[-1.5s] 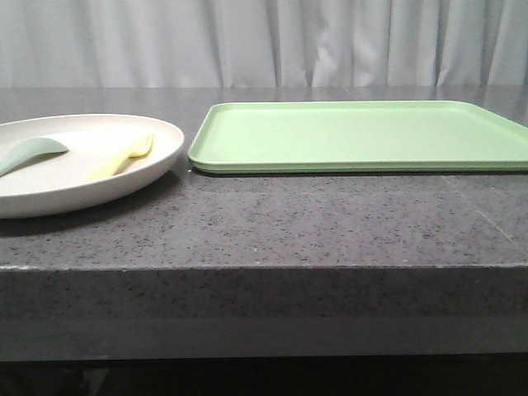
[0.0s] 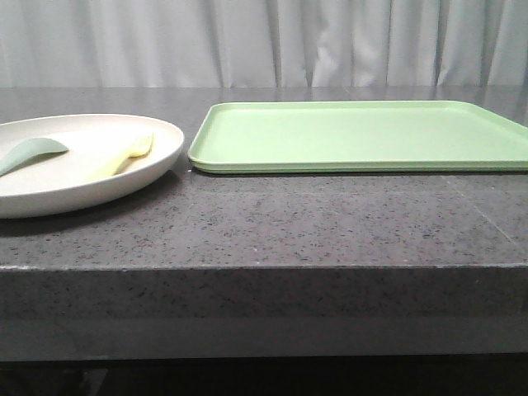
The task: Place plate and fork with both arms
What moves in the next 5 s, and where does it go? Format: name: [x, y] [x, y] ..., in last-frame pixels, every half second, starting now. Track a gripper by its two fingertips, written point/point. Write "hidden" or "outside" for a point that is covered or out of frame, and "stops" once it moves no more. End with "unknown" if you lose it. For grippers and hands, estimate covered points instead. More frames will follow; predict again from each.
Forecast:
cream round plate: [71, 164] [71, 164] [71, 164] [71, 164] [71, 164] [71, 164] [71, 164] [69, 163] [67, 160] [101, 110] [229, 72]
yellow plastic fork: [119, 158] [119, 158] [119, 158] [119, 158] [119, 158] [119, 158] [119, 158] [117, 158] [114, 157] [153, 119] [285, 75]
grey-green spoon: [23, 157] [23, 157] [23, 157] [23, 157] [23, 157] [23, 157] [23, 157] [23, 156] [21, 149] [55, 100] [187, 69]
robot's left gripper: outside outside outside outside outside outside outside outside outside outside [107, 48]/[109, 47]

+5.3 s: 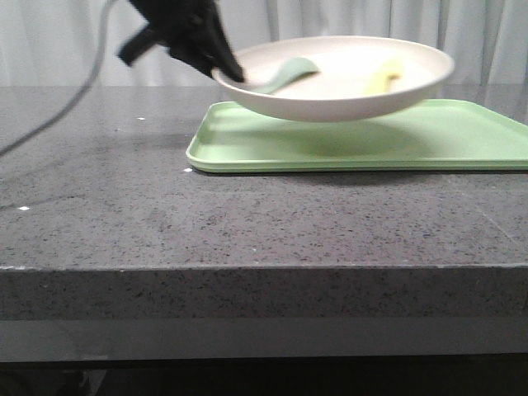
cream round plate: [333, 78] [363, 102] [368, 120] stops
yellow plastic fork: [382, 80] [405, 104] [408, 120] stops
grey-green spoon: [285, 77] [316, 100] [325, 116] stops
robot's left gripper: [236, 78]/[238, 77] [275, 106]/[277, 105] [270, 109]/[281, 102] [241, 73]/[262, 60] [234, 7]/[234, 7] outside outside outside outside stops
robot's right gripper: outside outside outside outside outside outside outside outside outside [416, 55]/[476, 64] [388, 115]/[442, 121]

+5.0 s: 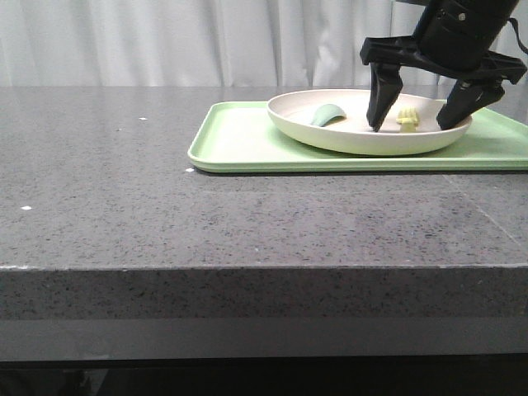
yellow plastic fork: [408, 123] [408, 120] [423, 74] [490, 104] [506, 124] [504, 132] stops
robot's right gripper: [388, 115]/[442, 122] [401, 119]/[423, 122] [412, 77]/[420, 78] [510, 96]/[519, 97] [513, 117]/[522, 117] [507, 107]/outside outside outside outside stops

